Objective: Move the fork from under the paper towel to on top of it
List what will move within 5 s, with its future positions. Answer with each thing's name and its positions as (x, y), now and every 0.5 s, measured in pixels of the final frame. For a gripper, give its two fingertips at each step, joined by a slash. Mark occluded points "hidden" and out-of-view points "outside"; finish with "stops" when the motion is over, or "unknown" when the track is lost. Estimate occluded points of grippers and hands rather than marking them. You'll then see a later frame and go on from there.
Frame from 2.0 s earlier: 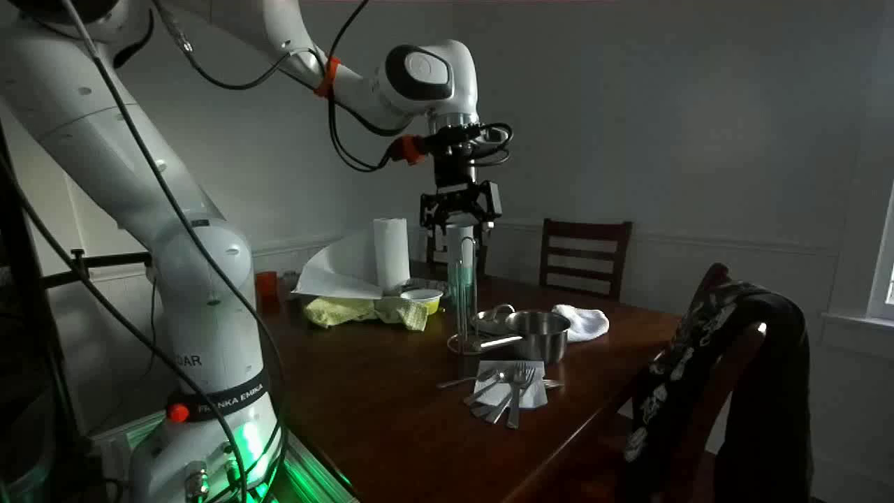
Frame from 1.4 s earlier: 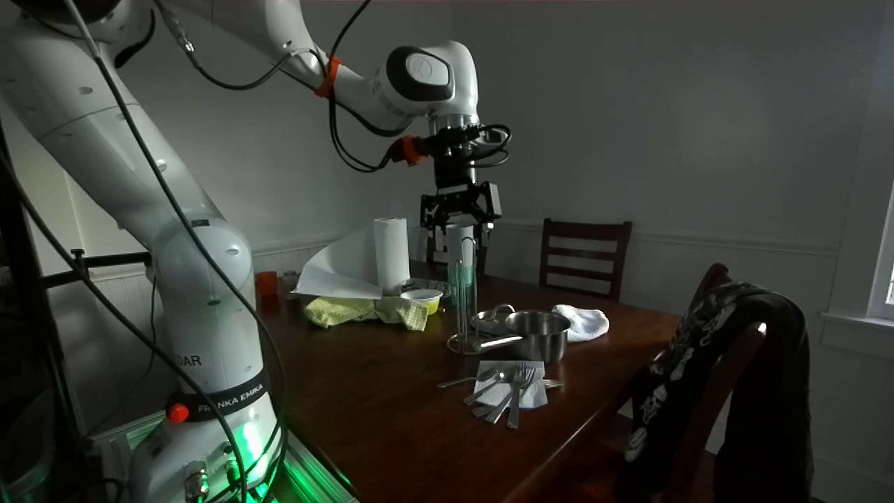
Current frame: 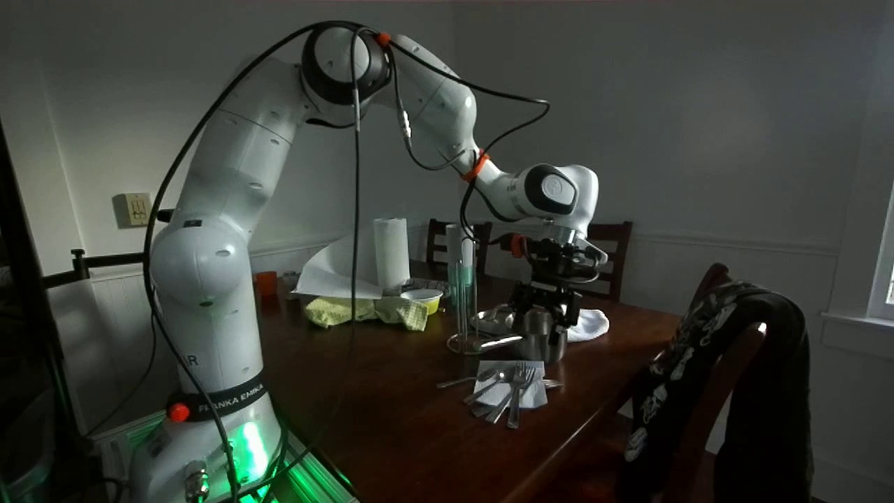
silver fork: (517, 397) (517, 397) (517, 397) (517, 397) (516, 397) (516, 397) (515, 397) (515, 397) (514, 395) (533, 395) (559, 386)
gripper: (552, 344)/(518, 333) (565, 361)/(534, 345) (570, 374)/(541, 359) (568, 391)/(544, 375) (572, 396)/(551, 379) (563, 394)/(548, 382) (554, 396)/(538, 382) (551, 394)/(539, 384) (548, 392)/(540, 385) (559, 389)/(552, 383) (587, 379)/(580, 374)

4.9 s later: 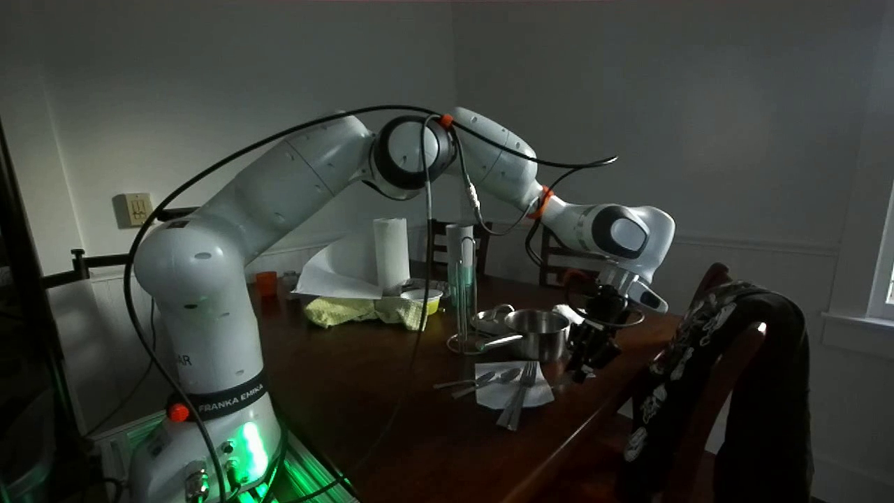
silver fork: (553, 388) (577, 381) (588, 369) (581, 357) (552, 358) (521, 368) (500, 376) (488, 383) (483, 391) (482, 396) (478, 398)
gripper: (578, 382)/(571, 377) (600, 375)/(592, 370) (626, 355)/(618, 351) (627, 337)/(619, 332) (588, 345)/(580, 340) (544, 367)/(536, 361) (535, 367)/(527, 361) (517, 374)/(509, 368) (519, 379)/(511, 374) (528, 380)/(510, 368) (546, 359)/(515, 343)

